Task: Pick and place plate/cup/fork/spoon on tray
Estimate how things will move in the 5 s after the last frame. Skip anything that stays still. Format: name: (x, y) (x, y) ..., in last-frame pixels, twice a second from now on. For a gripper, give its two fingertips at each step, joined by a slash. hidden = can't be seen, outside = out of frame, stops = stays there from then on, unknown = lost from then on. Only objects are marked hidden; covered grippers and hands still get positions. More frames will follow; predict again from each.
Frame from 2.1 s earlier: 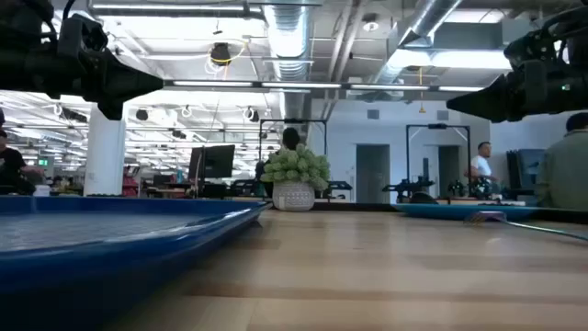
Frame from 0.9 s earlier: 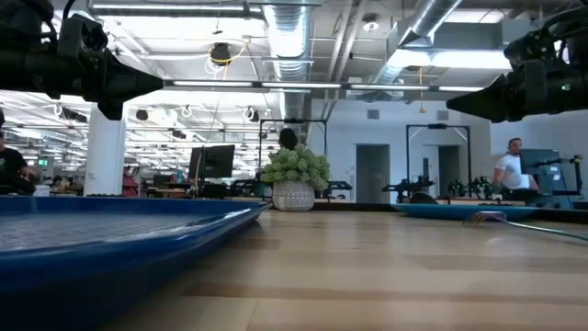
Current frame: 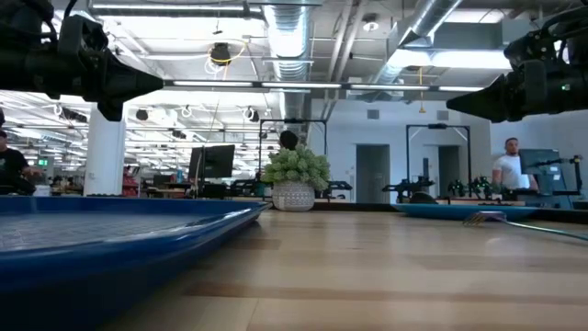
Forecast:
blue rectangular tray: (92, 241) (92, 241) (92, 241) (92, 241) (92, 241) (92, 241) (92, 240) (220, 234) (228, 218) (266, 179) (258, 166)
robot's left gripper: (163, 87)/(163, 87) (156, 92)/(156, 92) (148, 116)/(148, 116) (160, 154)/(156, 152) (179, 194)/(173, 190) (169, 213)/(162, 209) (161, 207)/(160, 206) (192, 173)/(192, 172) (186, 147)/(187, 146) (154, 126)/(155, 125) (144, 122)/(145, 122)

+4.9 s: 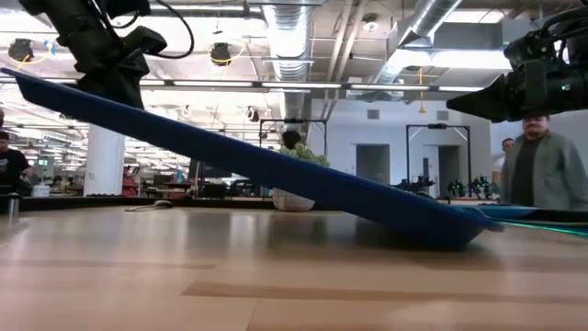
blue rectangular tray: (255, 165) (266, 166) (255, 188) (253, 203) (253, 212) (256, 217) (261, 222) (260, 223) (255, 223) (251, 223) (256, 223)
robot's left gripper: (141, 122)/(142, 121) (133, 133)/(134, 132) (102, 167)/(104, 167) (109, 187)/(112, 186) (90, 196)/(95, 194) (76, 201)/(91, 196) (81, 197)/(93, 193) (122, 159)/(122, 159) (76, 205)/(76, 205) (42, 220)/(42, 220) (144, 175)/(144, 175)

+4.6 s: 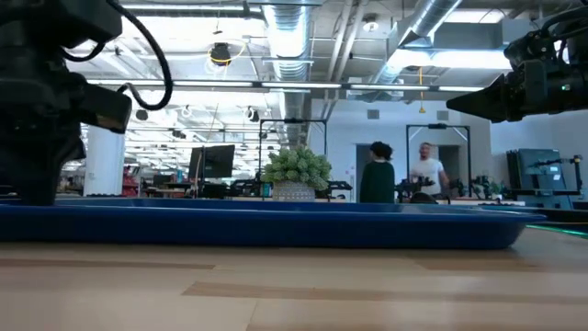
blue rectangular tray: (250, 223) (257, 223) (265, 223) (272, 223) stops
robot's left gripper: (44, 217)/(43, 217) (171, 175)/(171, 175) (191, 216)/(191, 216) (207, 183)/(207, 183) (223, 133)/(223, 133) (209, 116)/(209, 116) (213, 108)/(213, 108) (219, 108)/(219, 108) (220, 102)/(220, 102) (217, 103)/(217, 103) (212, 107)/(212, 107)
robot's right gripper: (447, 106)/(447, 107) (447, 105)/(447, 106) (447, 104)/(447, 105) (447, 104)/(447, 104) (447, 104)/(447, 104) (447, 104)/(447, 104) (448, 83)/(447, 86) (451, 92)/(451, 93) (484, 83)/(484, 83) outside outside

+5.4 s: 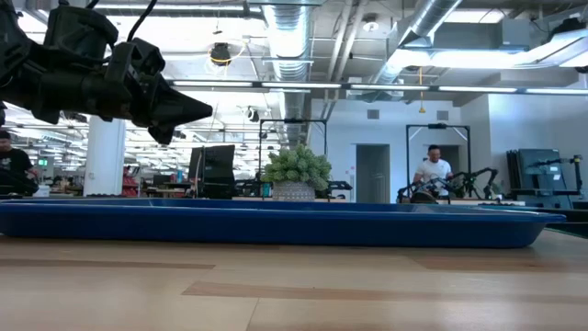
blue textured cup: hidden hidden (581, 57) (382, 130) (379, 166) (382, 173) (384, 179) stops
robot's right gripper: outside outside outside (380, 113)/(380, 114) (384, 150)/(384, 150) (393, 161)/(392, 161) (391, 161)/(389, 161) (391, 161)/(386, 161) (378, 146)/(373, 146) (416, 77)/(414, 81) (522, 138)/(524, 143)

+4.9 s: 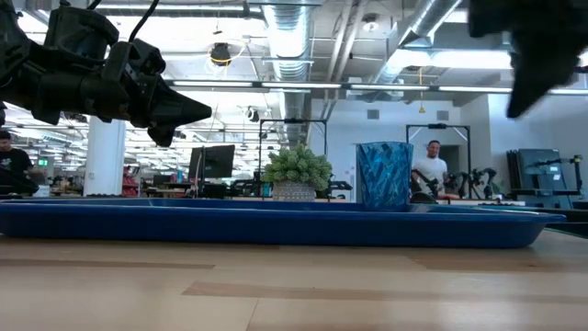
blue rectangular tray: (272, 223) (272, 223) (261, 223) (219, 222) stops
blue textured cup: (385, 181) (385, 181) (382, 181) (350, 179) stops
iridescent metal fork: (527, 224) (527, 224) (531, 223) (533, 171) (401, 105) (282, 38) (270, 22) (269, 18) (261, 36) (219, 94) (182, 145)
robot's left gripper: (211, 113)/(211, 113) (210, 114)/(210, 114) (210, 114)/(210, 114) (210, 114)/(210, 114) (217, 75)/(217, 74) (241, 48)/(236, 35) outside outside outside (213, 101)/(213, 101) (180, 159)/(180, 159)
robot's right gripper: (507, 116)/(507, 120) (541, 219)/(559, 216) (571, 243)/(574, 242) (568, 177)/(569, 177) (405, 102)/(406, 101) (280, 44)/(281, 45) (252, 11)/(252, 11) (250, 9)/(251, 10) (278, 10)/(286, 19) (347, 45)/(348, 46) (349, 49)/(350, 49)

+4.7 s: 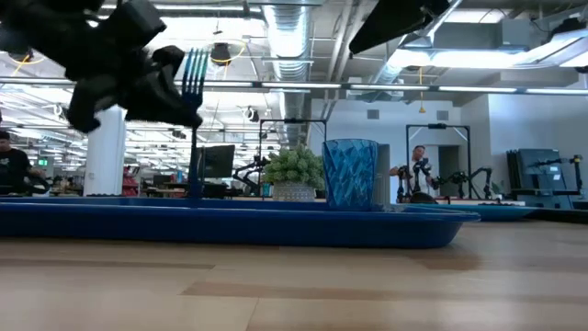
blue rectangular tray: (219, 222) (212, 222) (208, 222) (217, 222) (225, 222) (239, 223) (263, 223) (290, 224) stops
blue textured cup: (350, 179) (345, 179) (343, 179) (347, 179) (351, 179) (360, 180) (377, 180) (394, 181) stops
iridescent metal fork: (195, 123) (174, 160) (158, 189) hidden hidden hidden hidden (257, 212) stops
robot's left gripper: (199, 125)/(199, 125) (169, 180)/(169, 180) (165, 185)/(158, 193) (150, 157)/(143, 162) (130, 113)/(129, 113) (126, 116)/(126, 116) (110, 134)/(110, 134) (129, 143)/(129, 143) (207, 172)/(196, 173) (254, 197)/(237, 201) (246, 203)/(236, 206)
robot's right gripper: (348, 50)/(348, 50) (350, 49)/(350, 49) (352, 54)/(353, 55) (364, 117)/(364, 117) (379, 221)/(379, 221) (422, 228)/(421, 228) (459, 234)/(459, 233) (448, 181)/(448, 181) (442, 146)/(442, 146) (481, 101)/(480, 101) (484, 90)/(483, 90)

